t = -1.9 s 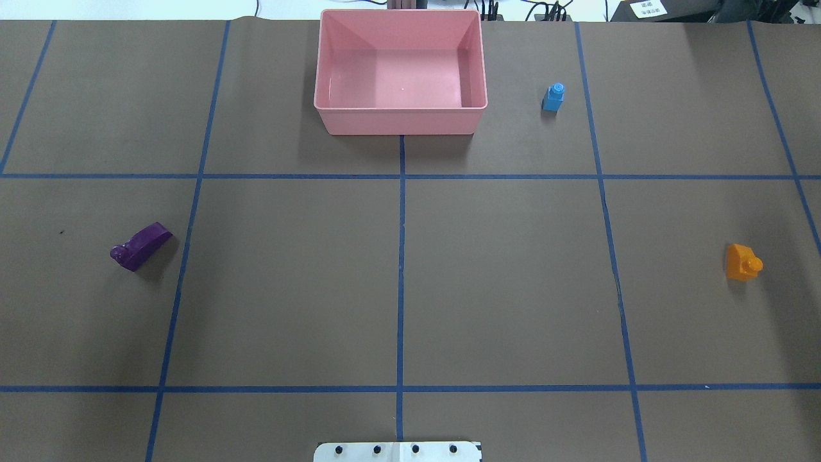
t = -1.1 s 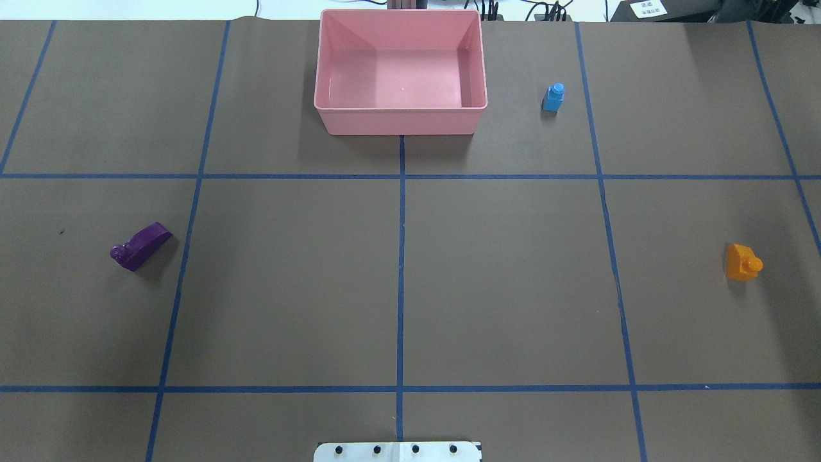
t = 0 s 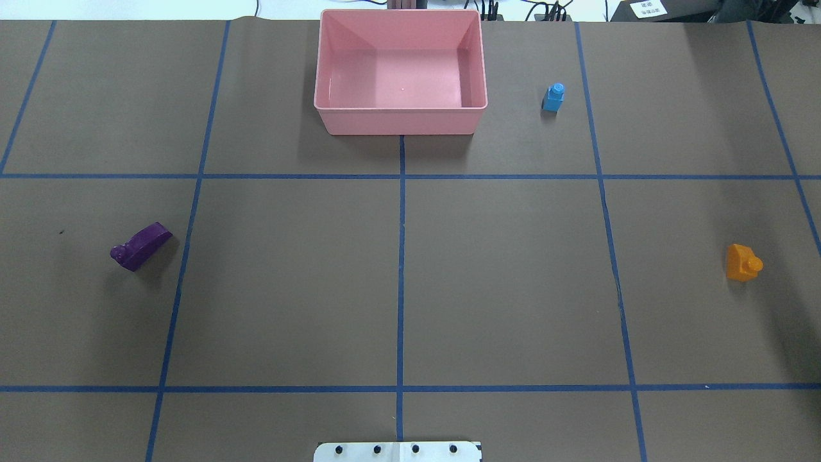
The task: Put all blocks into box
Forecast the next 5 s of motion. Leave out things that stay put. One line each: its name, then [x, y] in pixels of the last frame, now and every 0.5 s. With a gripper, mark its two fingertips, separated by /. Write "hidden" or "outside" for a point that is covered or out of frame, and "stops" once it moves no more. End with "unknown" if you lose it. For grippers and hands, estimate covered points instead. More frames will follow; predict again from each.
orange block: [743, 262] [743, 262] [743, 262] [743, 262] [731, 244] [679, 186] [571, 93] [475, 43] [451, 49] hidden [441, 92]
robot's left gripper: outside outside outside outside outside outside outside outside outside outside [2, 128]/[35, 151]
robot's right gripper: outside [754, 233]/[802, 234] [730, 255]/[776, 258] [730, 268]/[770, 270] [729, 265]/[747, 265] [679, 182]/[696, 183] [576, 88]/[593, 89] [464, 41]/[481, 42] [438, 57]/[455, 56] [431, 57]/[470, 57] [451, 25]/[498, 28]

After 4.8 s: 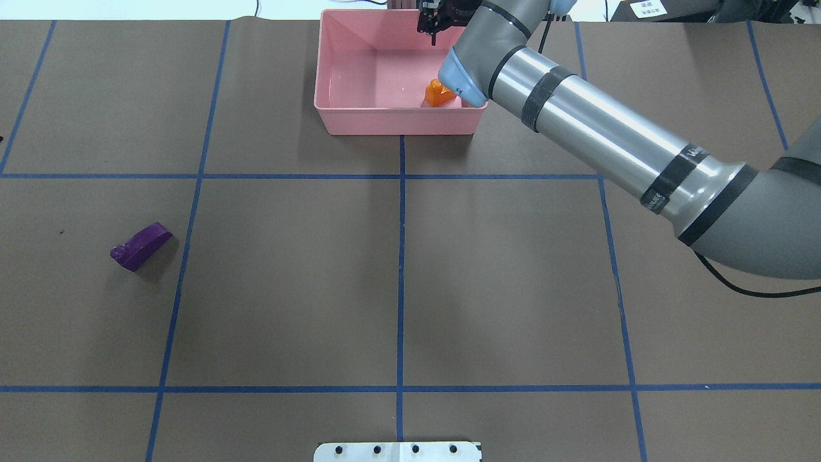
purple block: [141, 246] [141, 246] [141, 246] [142, 247] [146, 244] [160, 223] [228, 145] hidden hidden [350, 92] [350, 92]
robot's left gripper: outside [74, 166]/[109, 191] [111, 211]/[144, 239] [124, 232]/[153, 258] [136, 241]/[149, 252] [163, 204]/[179, 211] [239, 119]/[258, 122] [307, 57]/[327, 58] [332, 52]/[350, 52] [342, 62]/[362, 62] [333, 53]/[380, 57]
robot's right gripper: [437, 42]/[483, 43] [511, 12]/[562, 15] [613, 56]/[664, 59] [624, 64]/[675, 66] [624, 66]/[675, 68] [620, 72]/[670, 74] [616, 76]/[664, 77] [609, 81]/[656, 81] [598, 80]/[645, 80] [594, 80]/[641, 80] [577, 73]/[624, 72]

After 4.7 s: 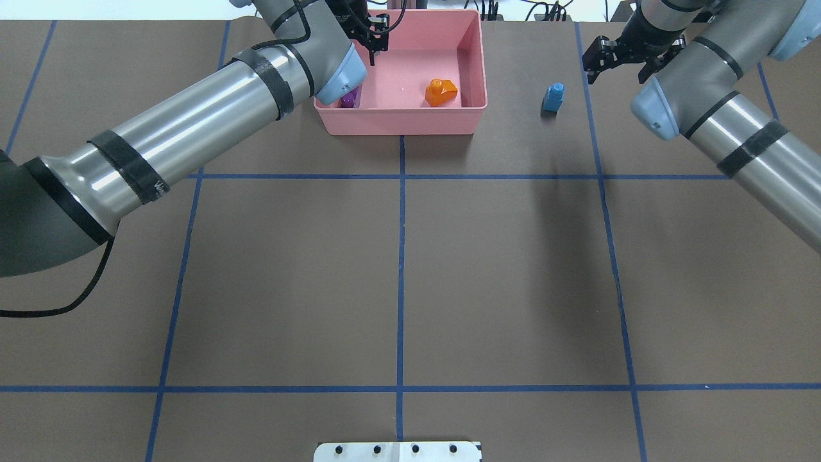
small blue block: [553, 98] [553, 98] [553, 98] [553, 98] [552, 87] [524, 23] [475, 7] [452, 45] [436, 73] stops
robot's left gripper: [336, 59]/[371, 61] [335, 53]/[382, 57] [336, 58]/[383, 63] [336, 65]/[382, 69] [337, 69]/[383, 74] [329, 75]/[375, 81] [298, 55]/[342, 64] [259, 45]/[303, 53] [173, 89]/[215, 96] [121, 188]/[163, 199] [78, 327]/[120, 353]
robot's right gripper: [592, 80]/[639, 80] [563, 68]/[609, 68] [539, 81]/[581, 82] [538, 96]/[573, 96] [545, 93]/[560, 93] [518, 24]/[534, 28] [471, 0]/[487, 6] [451, 5]/[493, 19] outside outside [595, 23]/[646, 28]

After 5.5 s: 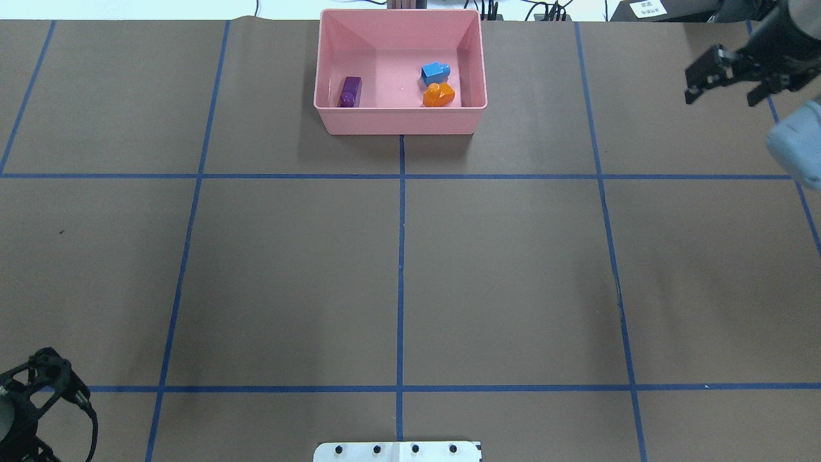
long blue block: hidden hidden hidden hidden hidden [76, 432] [139, 353] [262, 202] [327, 113] [369, 45] [366, 74]
robot's left gripper: [32, 421]/outside outside outside outside outside [64, 429]/[79, 443] [153, 307]/[170, 315] [256, 174]/[275, 176] [336, 57]/[356, 55] [362, 10]/[381, 8] [351, 23]/[383, 23]
robot's right gripper: [681, 94]/[738, 96] [744, 153]/[806, 153] [746, 155]/[808, 156] [743, 153]/[805, 153] [742, 152]/[804, 153] [741, 153]/[802, 153] [733, 151]/[791, 150] [719, 139]/[775, 138] stops

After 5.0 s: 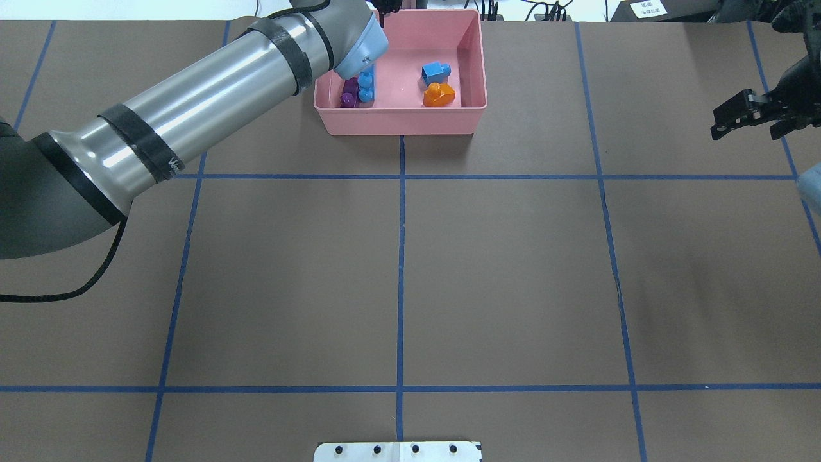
robot's left gripper: [353, 23]/[380, 23] [345, 13]/[394, 16] [281, 15]/[329, 22] [136, 14]/[176, 37] outside/[24, 71] outside outside outside outside outside outside
robot's right gripper: [715, 135]/[770, 135] [719, 135]/[774, 134] [799, 172]/outside outside outside outside outside outside outside outside outside

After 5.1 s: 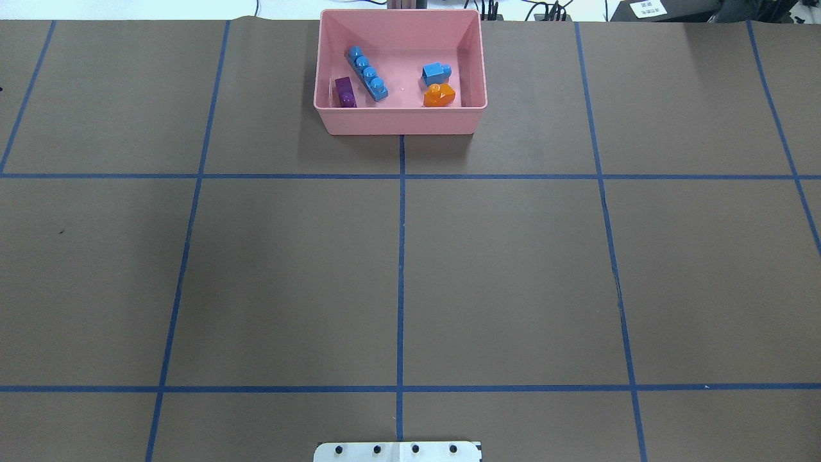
green block: hidden hidden [776, 104] [593, 53] [525, 22] [457, 32] hidden hidden hidden [409, 91] [409, 91]
robot's left gripper: outside outside/[5, 87] outside/[40, 89] [22, 70]/[65, 90] [35, 72]/[77, 92] [46, 79]/[88, 98] [50, 81]/[91, 100] [39, 89]/[82, 106] outside/[17, 124] outside outside
robot's right gripper: outside outside [769, 111]/[787, 110] [588, 58]/[605, 60] [502, 19]/[519, 23] [426, 39]/[442, 44] [371, 52]/[407, 67] [405, 41]/[450, 52] [503, 28]/[550, 31] [602, 39]/[650, 39] [756, 107]/[805, 102]

